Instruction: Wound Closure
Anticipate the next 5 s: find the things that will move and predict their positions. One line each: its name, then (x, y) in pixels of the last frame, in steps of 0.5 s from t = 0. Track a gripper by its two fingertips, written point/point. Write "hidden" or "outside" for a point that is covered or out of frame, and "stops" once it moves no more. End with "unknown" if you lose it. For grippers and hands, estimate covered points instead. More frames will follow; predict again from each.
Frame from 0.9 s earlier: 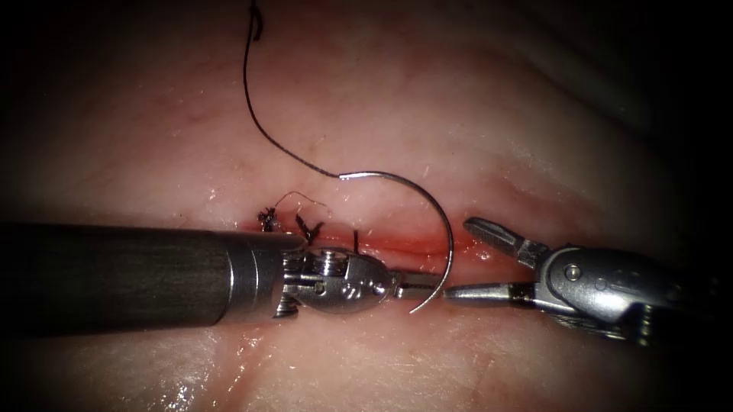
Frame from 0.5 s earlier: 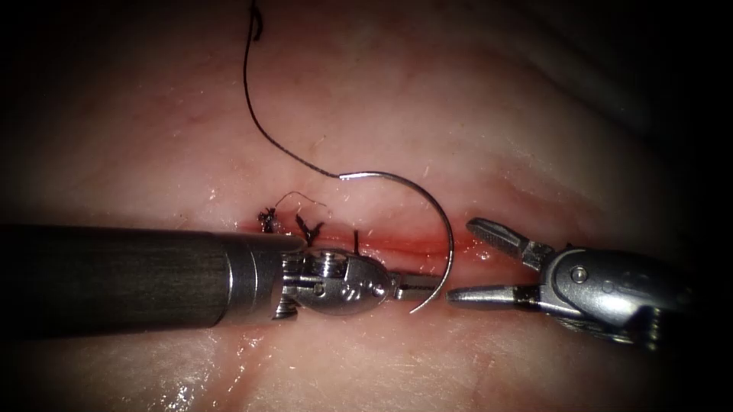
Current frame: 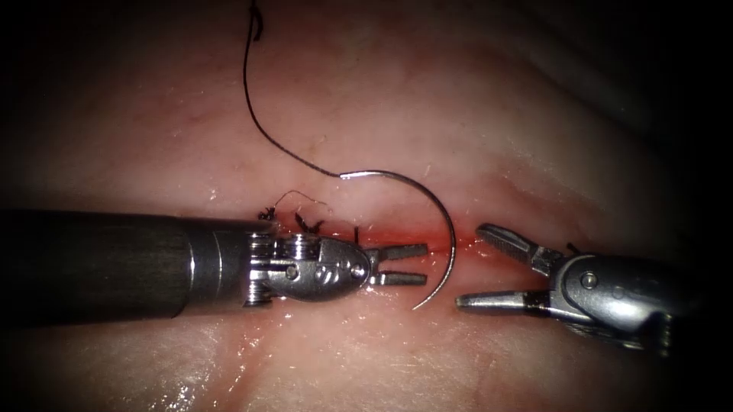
curved suture needle: (421, 223) (421, 223) (421, 223) (412, 207) (435, 214) (446, 211) (453, 204) (460, 209) (462, 213) (463, 214) (470, 207)
black suture thread: (263, 105) (263, 105) (263, 105) (259, 96) (318, 78) (355, 62) (380, 57) (397, 59) (403, 61) (401, 61) (409, 55)
left gripper: (427, 250)/(426, 279) (407, 220)/(440, 319) (429, 247)/(462, 324) (432, 269)/(441, 294) (430, 284)/(437, 306) (423, 287)/(429, 308) (421, 282)/(427, 304) (421, 287)/(424, 307) (418, 291)/(419, 312) (419, 292)/(419, 313) (402, 254)/(410, 321)
right gripper: (478, 229)/(456, 301) (481, 232)/(459, 304) (480, 232)/(458, 306) (478, 233)/(457, 308) (490, 236)/(463, 299) (509, 223)/(465, 282) (513, 196)/(463, 243) (501, 166)/(447, 211) (495, 153)/(440, 197) (482, 158)/(449, 180) (484, 148)/(459, 164)

